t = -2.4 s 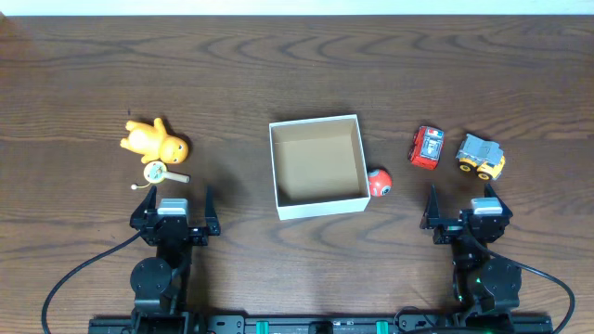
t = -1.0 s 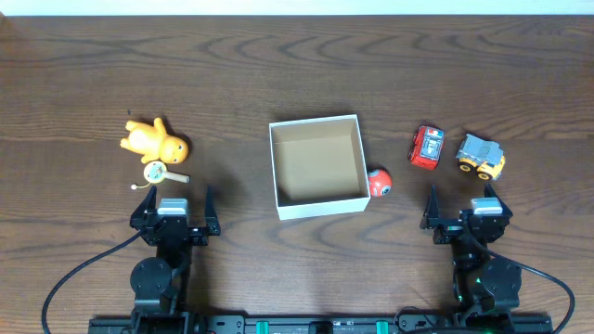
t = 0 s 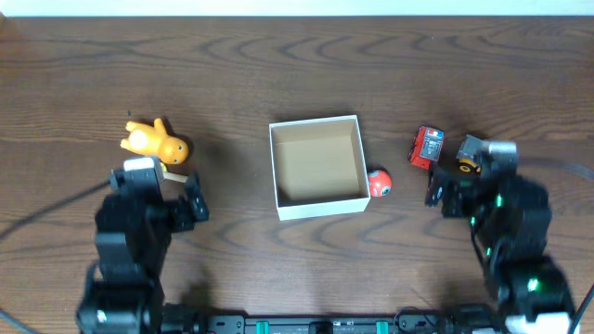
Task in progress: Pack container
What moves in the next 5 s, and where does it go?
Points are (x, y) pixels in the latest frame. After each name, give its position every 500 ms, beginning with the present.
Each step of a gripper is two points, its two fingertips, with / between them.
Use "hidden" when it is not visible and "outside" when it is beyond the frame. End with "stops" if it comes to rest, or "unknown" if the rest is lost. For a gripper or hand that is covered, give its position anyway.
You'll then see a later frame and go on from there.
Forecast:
red toy car: (427, 148) (427, 148) (427, 148) (427, 148) (427, 147) (427, 147) (427, 147) (419, 139) (341, 121) (332, 154) (337, 156)
robot's right gripper: (431, 162)/(483, 164) (422, 121)/(471, 133) (411, 132)/(453, 151) (408, 134)/(447, 152) (413, 133)/(449, 151) (421, 133)/(441, 144) (421, 134)/(440, 144) (409, 122)/(430, 129) (328, 118)/(353, 117) (319, 150)/(342, 150) (317, 143)/(354, 145)

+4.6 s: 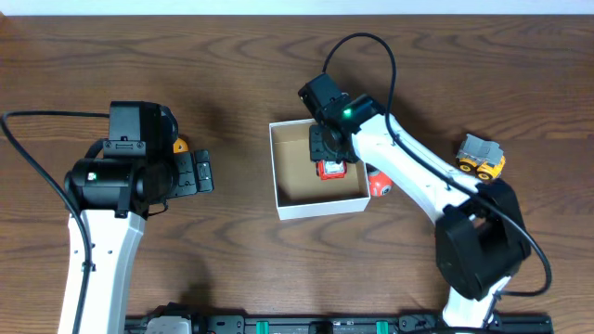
yellow and grey toy dump truck: (481, 157) (481, 157) (481, 157) (481, 157) (481, 157) (481, 157) (480, 159) (482, 162) (476, 156) (435, 125) (352, 111)
robot's right gripper: (321, 149)/(343, 149) (317, 143)/(354, 145) (326, 112)/(369, 115) (498, 92)/(522, 138) (483, 123)/(494, 165) (474, 136)/(483, 174) (474, 146)/(481, 172) (473, 157)/(479, 175) (472, 158)/(482, 175) (428, 114)/(447, 124) (319, 126)/(341, 123)

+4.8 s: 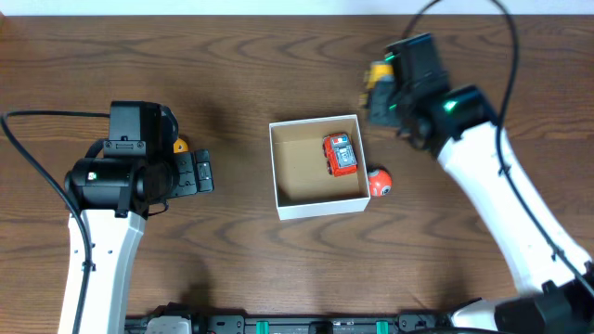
yellow and grey toy dump truck: (381, 91) (319, 134) (300, 151) (302, 154) (303, 155) (303, 155) hidden hidden hidden hidden hidden
white cardboard box: (319, 166) (319, 166) (319, 163) (318, 159) (318, 158) stops
robot's right gripper: (363, 103)/(386, 105) (294, 152)/(315, 147) (306, 147)/(326, 144) (311, 144)/(336, 140) (310, 149)/(310, 149) (295, 160)/(295, 160) (287, 148)/(287, 148) (308, 140)/(311, 140) (284, 135)/(285, 135) (286, 144)/(286, 144) (296, 143)/(296, 143)

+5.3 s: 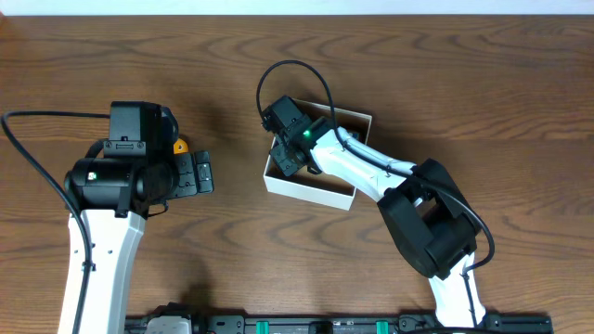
red ball with an eye: hidden (371, 175) (372, 176) (373, 177) (375, 171) (379, 161) (383, 150) (358, 141) (310, 134) (279, 133) (284, 142)
robot's right gripper: (289, 156)/(289, 155) (272, 129)/(283, 121) (368, 122)/(397, 121) (377, 171)/(415, 173) (359, 176)/(397, 177) (368, 172)/(380, 172) (375, 174)/(382, 174) (348, 85)/(356, 84) (280, 119)/(287, 116) (274, 130)/(280, 128) (277, 144)/(296, 136)

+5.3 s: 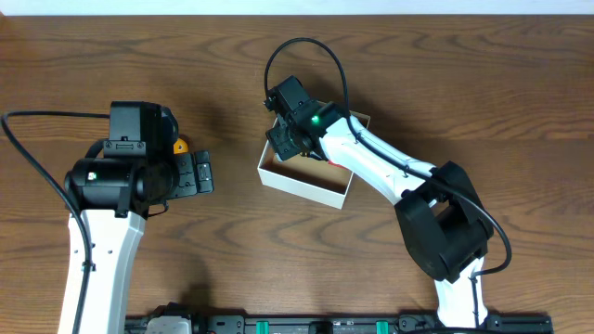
red toy car: (344, 148) (344, 148) (344, 148) (344, 148) (345, 146) (343, 143) (338, 139) (333, 136) stops
red ball with an eye: (287, 148) (287, 148) (287, 148) (287, 148) (288, 149) (288, 153) (286, 156) (284, 159) stops
robot's left gripper: (153, 182)/(205, 173) (153, 182)/(205, 173) (171, 170)/(201, 167) (206, 124)/(210, 124) (248, 151)/(251, 152) (255, 191)/(256, 191) (255, 196)/(256, 196) (259, 197)/(260, 197) (242, 175)/(243, 175) (186, 151)/(222, 152) (149, 177)/(178, 153)
robot's right gripper: (276, 144)/(298, 133) (279, 144)/(304, 128) (361, 89)/(362, 89) (396, 131)/(396, 131) (384, 136)/(387, 136) (361, 137)/(365, 137) (352, 133)/(357, 133) (352, 133)/(356, 133) (354, 148)/(357, 149) (395, 121)/(426, 124) (421, 94)/(463, 96)

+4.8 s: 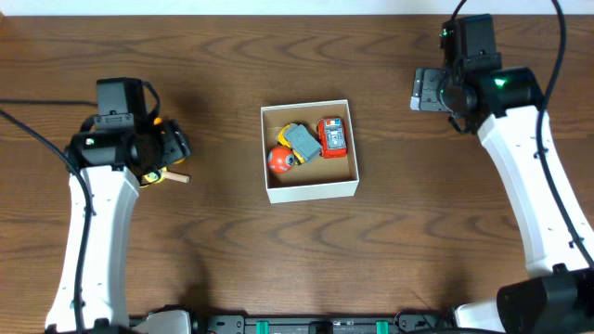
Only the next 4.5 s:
red toy car: (332, 137) (332, 137) (332, 137) (332, 137) (332, 137) (332, 137) (332, 137) (332, 137) (335, 149) (335, 152)
red ball with an eye: (280, 160) (280, 160) (280, 160) (280, 160) (280, 160) (280, 160) (280, 160) hidden hidden (297, 199)
white cardboard box: (309, 150) (309, 150) (309, 150) (309, 150) (309, 150) (309, 150) (309, 150) (309, 150) (314, 166) (315, 170)
small rattle drum with wooden handle: (163, 173) (163, 173) (163, 173) (163, 174) (163, 176) (167, 173) (260, 135) (315, 148) (335, 185) (338, 193)
robot's left gripper: (143, 161)/(178, 143) (162, 188)/(185, 162) (170, 193)/(190, 168) (174, 186)/(183, 174) (177, 189)/(179, 187) (180, 179)/(181, 176) (263, 146)/(266, 146) (307, 154)/(309, 156) (308, 159)/(331, 188) (286, 151)/(318, 181)

